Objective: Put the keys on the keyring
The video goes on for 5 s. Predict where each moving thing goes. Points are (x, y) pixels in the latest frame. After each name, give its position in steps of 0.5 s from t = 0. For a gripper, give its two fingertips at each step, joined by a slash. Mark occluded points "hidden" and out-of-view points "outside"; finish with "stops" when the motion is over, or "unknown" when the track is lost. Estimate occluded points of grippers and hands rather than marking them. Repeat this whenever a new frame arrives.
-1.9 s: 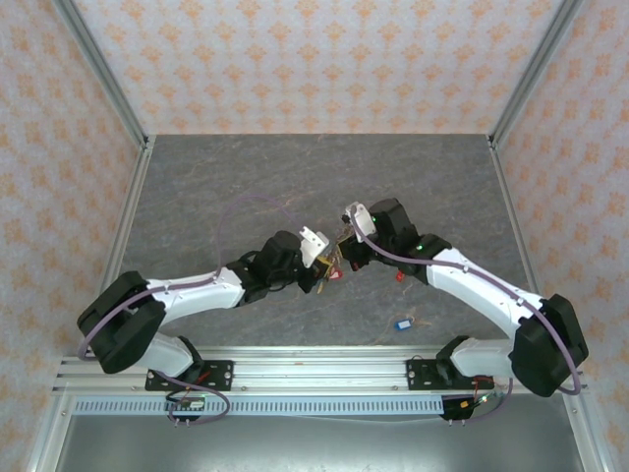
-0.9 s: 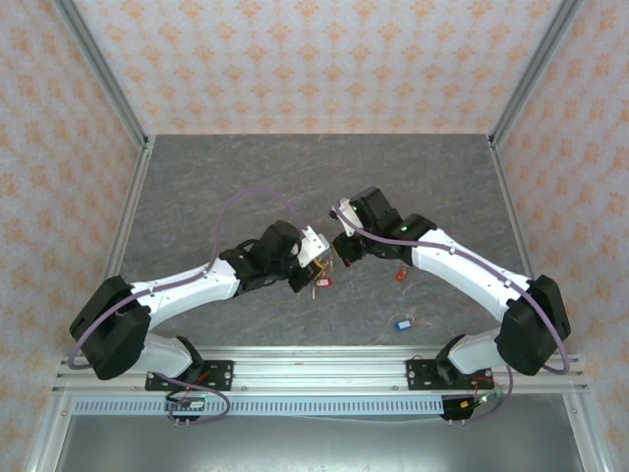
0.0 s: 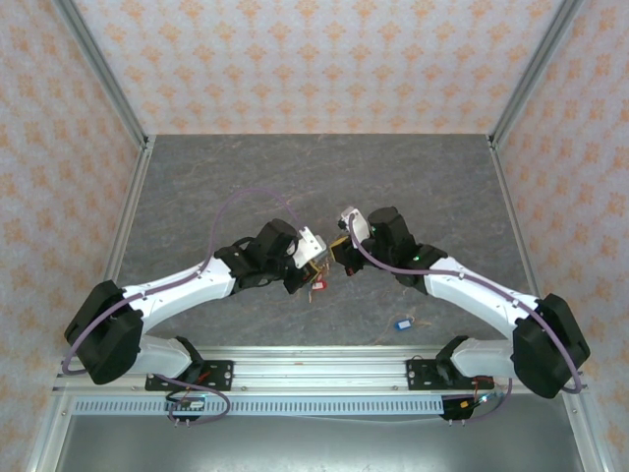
large metal keyring with tagged keys: (320, 264) (320, 267) (319, 272) (321, 275) (324, 279) (321, 282) (318, 284) stops
robot's left gripper: (317, 271)/(317, 271) (316, 275)/(316, 275) (313, 262)/(319, 272) (314, 257)/(318, 266) (322, 267)/(326, 277) (323, 272)/(325, 278) stops
robot's right gripper: (332, 247)/(332, 247) (332, 251)/(332, 251) (331, 255)/(331, 255) (332, 262)/(332, 262) (330, 269)/(330, 269) (330, 272)/(330, 272) (330, 273)/(330, 273) (331, 273)/(331, 273) (331, 274)/(331, 274) (331, 273)/(331, 273) (335, 272)/(336, 268)

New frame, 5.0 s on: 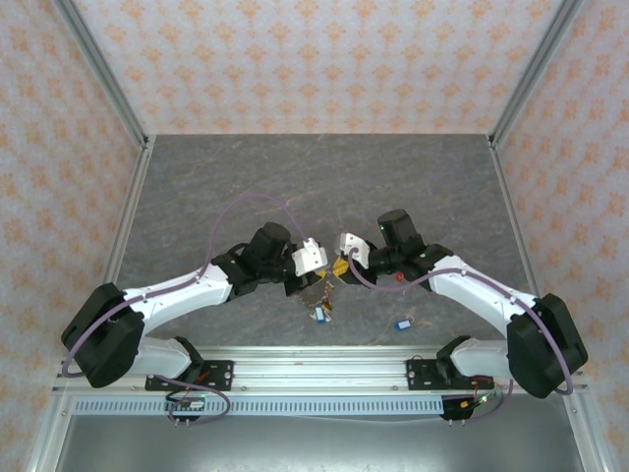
large metal keyring with tagged keys: (316, 287) (316, 287) (315, 288) (316, 287) (318, 285) (320, 283) (320, 282) (322, 281) (319, 285) (306, 289) (298, 291)
robot's left gripper: (324, 272)/(324, 272) (324, 272)/(324, 272) (324, 271)/(324, 271) (323, 270)/(325, 278) (323, 266)/(326, 275) (323, 271)/(325, 276) (324, 271)/(326, 277) (324, 272)/(324, 272) (323, 269)/(323, 269) (312, 261)/(312, 261) (295, 260)/(295, 260)
robot's right gripper: (335, 273)/(336, 268) (334, 278)/(335, 267) (331, 271)/(331, 271) (330, 272)/(330, 272) (330, 271)/(330, 271) (329, 272)/(329, 272) (328, 270)/(328, 270) (328, 270)/(328, 270) (335, 273)/(335, 273) (335, 286)/(335, 286) (328, 291)/(328, 291)

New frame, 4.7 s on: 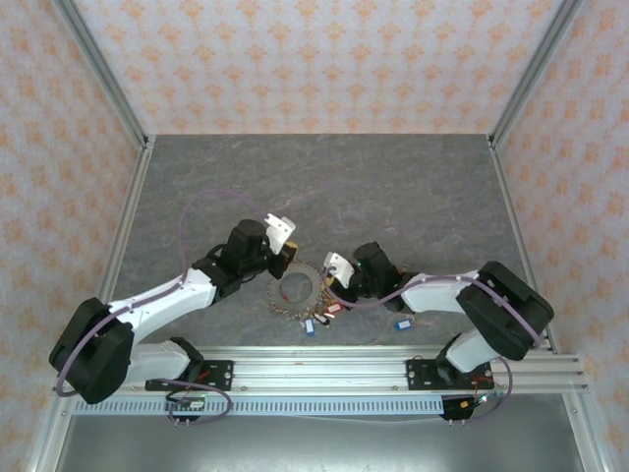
large metal keyring with tagged keys: (298, 290) (298, 291) (299, 292) (300, 291) (302, 285) (304, 279) (306, 275) (308, 272) (310, 268) (314, 267) (319, 265)
robot's left gripper: (296, 247)/(296, 247) (293, 270)/(293, 270) (294, 273)/(294, 273) (294, 274)/(294, 274) (295, 272)/(295, 272) (300, 264)/(300, 265) (306, 258)/(308, 259) (316, 255)/(318, 257) (321, 254)/(324, 256) (299, 245)/(307, 251) (299, 270)/(311, 282)
robot's right gripper: (324, 286)/(324, 286) (329, 292)/(329, 292) (331, 296)/(332, 294) (331, 294)/(331, 294) (332, 284)/(332, 284) (326, 270)/(326, 270) (320, 263)/(320, 263) (328, 273)/(328, 273) (325, 266)/(325, 266) (326, 261)/(326, 261) (328, 255)/(328, 255)

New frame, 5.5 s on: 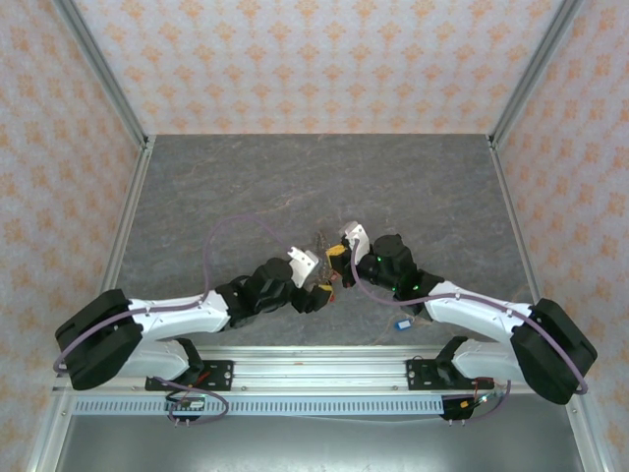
large metal keyring with tagged keys: (323, 263) (329, 262) (330, 263) (326, 267) (322, 271) (319, 273) (317, 271) (316, 271) (320, 272) (326, 273) (328, 276)
robot's left gripper: (311, 270)/(330, 288) (323, 269)/(326, 272) (322, 270)/(323, 271) (321, 271)/(322, 272) (317, 276)/(317, 276) (316, 276)/(316, 277) (313, 274)/(313, 275) (312, 276)/(312, 277) (317, 269)/(321, 281) (306, 260)/(312, 270) (316, 260)/(321, 273)
robot's right gripper: (328, 252)/(328, 252) (330, 254)/(330, 254) (333, 253)/(333, 253) (333, 257)/(333, 257) (334, 263)/(334, 263) (332, 265)/(332, 265) (332, 266)/(332, 266) (326, 262)/(326, 262) (331, 262)/(331, 262) (326, 263)/(326, 263) (328, 266)/(328, 266)

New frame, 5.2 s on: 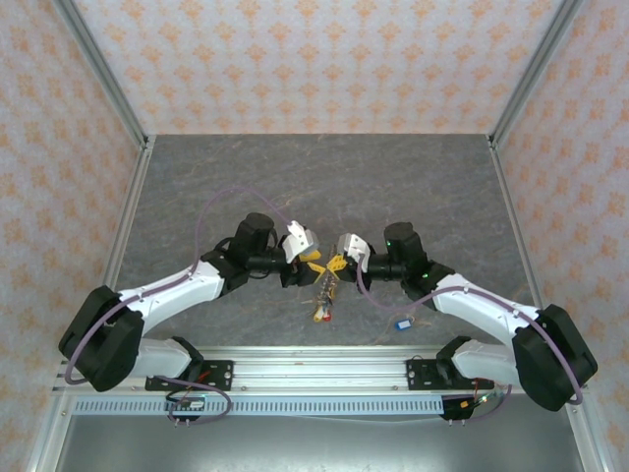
key with blue tag: (410, 324) (410, 324) (410, 324) (410, 324) (410, 324) (410, 324) (410, 324) (410, 324) (405, 320) (390, 301) (385, 298)
robot's left gripper: (320, 257)/(325, 270) (325, 263)/(327, 272) (326, 269)/(326, 269) (319, 264)/(319, 264) (318, 264)/(318, 264) (315, 260)/(315, 260) stops
robot's right gripper: (329, 266)/(329, 266) (329, 267)/(329, 267) (333, 275)/(336, 263) (345, 266)/(350, 254) (388, 247)/(402, 250) (412, 274)/(425, 280) (409, 308)/(419, 315) (409, 313)/(418, 320) (401, 312)/(409, 319) (383, 287)/(389, 295) (387, 286)/(397, 292)

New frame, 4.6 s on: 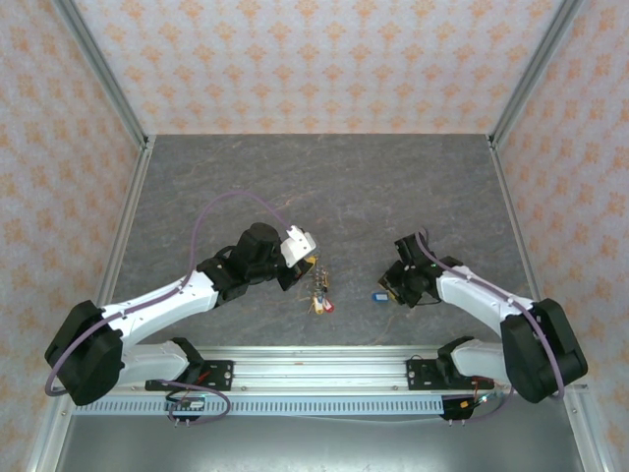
key with blue tag: (386, 296) (385, 298) (387, 302) (388, 305) (387, 305) (390, 317) (393, 331) (394, 334) (393, 335) (383, 320) (380, 305)
robot's right gripper: (384, 285)/(391, 292) (385, 285)/(394, 289) (385, 295)/(390, 297) (384, 292)/(394, 295) (380, 292)/(391, 296) (382, 297)/(390, 300) (386, 297)/(387, 298) (389, 304)/(400, 308) (391, 332)/(400, 336) (383, 325)/(391, 329) (376, 295)/(387, 300)

